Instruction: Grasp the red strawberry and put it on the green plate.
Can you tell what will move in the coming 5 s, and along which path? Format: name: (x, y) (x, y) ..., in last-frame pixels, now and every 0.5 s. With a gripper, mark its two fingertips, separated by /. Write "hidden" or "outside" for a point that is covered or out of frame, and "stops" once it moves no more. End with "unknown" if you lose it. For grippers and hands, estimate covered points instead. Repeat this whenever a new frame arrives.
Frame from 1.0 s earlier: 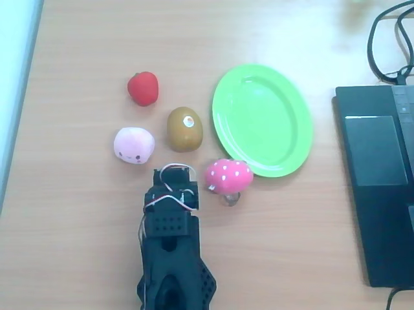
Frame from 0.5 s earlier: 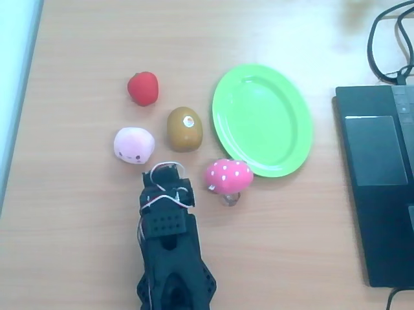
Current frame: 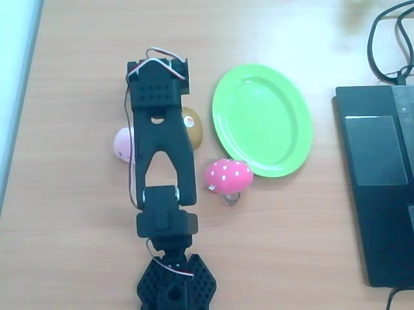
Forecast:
red strawberry: hidden hidden hidden hidden hidden (191, 32) (243, 78) (283, 117) (285, 118) (287, 116) (282, 114)
gripper: (169, 98)/(169, 98) (174, 78)/(175, 136) (154, 95)/(171, 143) (148, 96)/(162, 137) (149, 92)/(156, 115) (166, 50)/(168, 75) (267, 77)/(254, 102) (284, 118)/(266, 136) (285, 120)/(263, 142) (285, 119)/(259, 147) (280, 102)/(246, 147)

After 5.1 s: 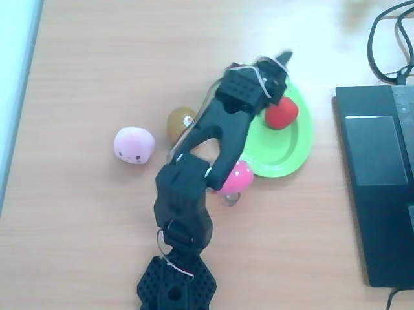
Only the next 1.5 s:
gripper: (275, 91)/(243, 137) (197, 39)/(196, 46) (183, 132)/(183, 132) (181, 162)/(181, 162)

